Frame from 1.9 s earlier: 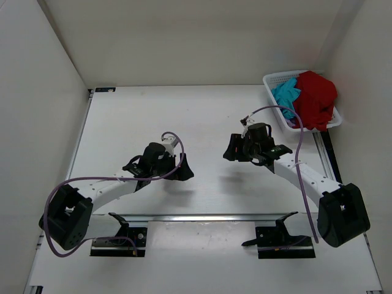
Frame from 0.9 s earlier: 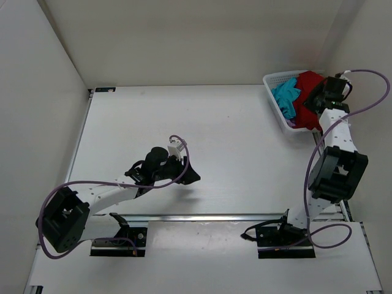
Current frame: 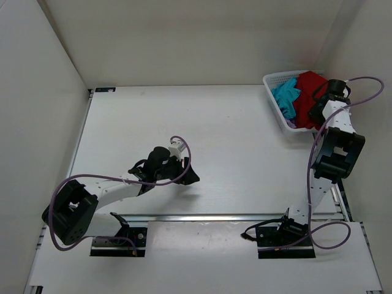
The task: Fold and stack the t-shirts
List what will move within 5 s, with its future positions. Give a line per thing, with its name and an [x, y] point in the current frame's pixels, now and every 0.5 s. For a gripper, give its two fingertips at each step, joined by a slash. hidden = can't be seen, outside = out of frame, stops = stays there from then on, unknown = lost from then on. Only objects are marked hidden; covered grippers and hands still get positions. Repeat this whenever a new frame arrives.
red t-shirt: [315, 100] [315, 100] [315, 100] [315, 100] [316, 98] [295, 109] [248, 143] [230, 161] [194, 136] [197, 147] [212, 162]
robot's left gripper: [192, 176]/[199, 179] [193, 177]/[199, 179] [191, 177]/[200, 179] [191, 176]/[200, 179] [192, 179]/[198, 181] [191, 171]/[197, 172] [166, 154]/[174, 153] [173, 173]/[182, 172] [161, 163]/[169, 160] [151, 150]/[159, 145] [161, 171]/[171, 169]
robot's right gripper: [312, 118]/[319, 123] [312, 119]/[313, 120] [316, 116]/[323, 122] [308, 127]/[313, 131] [309, 116]/[310, 117] [308, 46]/[310, 46] [261, 59]/[263, 58] [253, 108]/[254, 109] [191, 69]/[191, 69] [248, 101]/[248, 101] [251, 127]/[254, 129]

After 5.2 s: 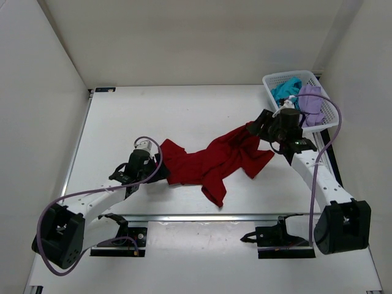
red t-shirt: [214, 161] [214, 161] [215, 160] [210, 160] [190, 157] [179, 148] [180, 143] stops
robot's left gripper: [157, 174]/[169, 172] [164, 179]/[175, 178] [172, 177]/[173, 177] [173, 165]/[173, 165] [145, 112]/[145, 112] [146, 111]/[146, 111] [133, 104]/[149, 97] [119, 163]/[124, 159] [107, 179]/[111, 172] [111, 176]/[113, 171] [115, 166]/[115, 166]
robot's right gripper: [248, 127]/[257, 131] [218, 183]/[228, 180] [220, 200]/[226, 198] [218, 188]/[220, 188] [218, 115]/[220, 115] [231, 84]/[232, 84] [242, 78]/[247, 80] [225, 150]/[227, 151] [223, 178]/[225, 178] [219, 182]/[221, 181] [226, 176]/[232, 176]

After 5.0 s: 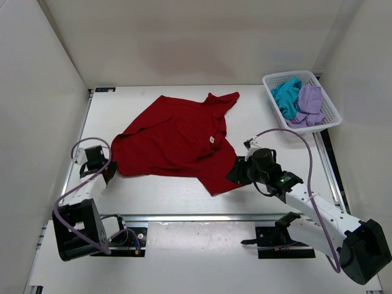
red t-shirt: [179, 143] [184, 142] [186, 142] [188, 140] [195, 129] [196, 123] [192, 139] [193, 81] [196, 89] [196, 118] [196, 134]
robot's left gripper: [115, 166]/[115, 166] [140, 155]/[140, 155] [146, 156]/[146, 156] [148, 156]/[148, 156] [145, 108]/[145, 108] [105, 67]/[105, 67] [131, 106]/[131, 106] [100, 35]/[100, 35] [107, 76]/[107, 76] [80, 39]/[80, 39] [111, 72]/[111, 72]
robot's right gripper: [226, 176]/[232, 176] [250, 176]/[257, 179] [246, 176]/[251, 178] [245, 180]/[246, 181] [258, 115]/[260, 115] [274, 57]/[276, 57] [247, 72]/[248, 72] [308, 5]/[309, 5] [281, 74]/[282, 74] [263, 47]/[266, 46] [280, 23]/[282, 23]

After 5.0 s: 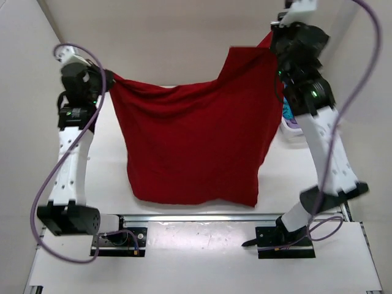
red t-shirt: [196, 135] [198, 89] [198, 68] [189, 114] [185, 136] [185, 136] [184, 133] [182, 130] stops
robot's left gripper: [111, 72]/[111, 72] [127, 52]/[127, 52] [94, 34]/[94, 34] [113, 143]/[113, 143] [120, 162]/[120, 162] [119, 165]/[119, 165] [119, 159]/[119, 159] [116, 158]/[116, 158] [108, 153]/[111, 148] [122, 171]/[126, 166] [125, 168]/[126, 165]
robot's right gripper: [280, 23]/[282, 23] [275, 34]/[277, 34] [304, 18]/[306, 18] [268, 134]/[270, 134] [265, 171]/[266, 171] [255, 150]/[256, 150] [254, 128]/[255, 128] [253, 117]/[254, 117] [253, 123]/[254, 124] [255, 151]/[259, 154] [252, 148]/[256, 151]

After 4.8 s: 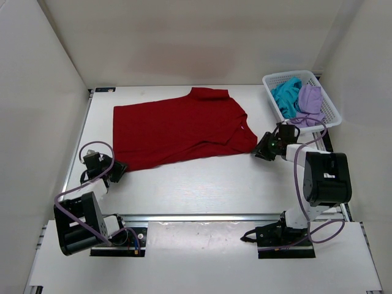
red t-shirt: [182, 129] [182, 129] [184, 131] [187, 135] [190, 139] [189, 143] stops
robot's left gripper: [124, 170]/[127, 165] [125, 166]/[125, 166] [125, 165]/[125, 165] [125, 163]/[125, 163] [122, 169]/[122, 169] [118, 179]/[126, 169] [165, 165]/[170, 163] [173, 171]/[178, 170] [175, 171]/[180, 170] [176, 171]/[180, 170] [179, 170]/[182, 169]
robot's right gripper: [252, 151]/[256, 154] [254, 145]/[255, 146] [252, 148]/[256, 151] [254, 148]/[254, 149] [260, 175]/[261, 175] [262, 174]/[268, 179] [234, 163]/[238, 164] [228, 165]/[233, 167] [225, 156]/[226, 157] [214, 144]/[215, 144] [211, 143]/[216, 143]

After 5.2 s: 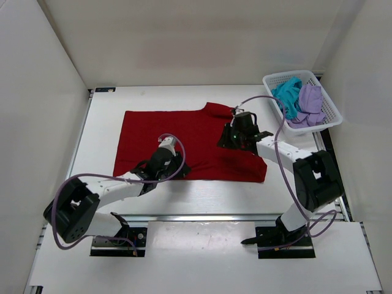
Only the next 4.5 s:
red t-shirt: [189, 144] [189, 144] [191, 154] [192, 157] stops
robot's left gripper: [186, 169]/[190, 169] [180, 171]/[183, 171] [177, 189]/[180, 189] [178, 154]/[182, 153] [175, 158]/[179, 157] [176, 160]/[181, 159] [177, 163]/[182, 162] [175, 161]/[180, 160] stops
robot's right gripper: [217, 145]/[220, 145] [220, 170]/[221, 170] [226, 182]/[227, 182] [236, 122]/[237, 123] [244, 117]/[250, 120] [241, 119]/[245, 120] [236, 121]/[238, 121] [246, 122]/[253, 125] [242, 122]/[247, 124] [238, 122]/[242, 124]

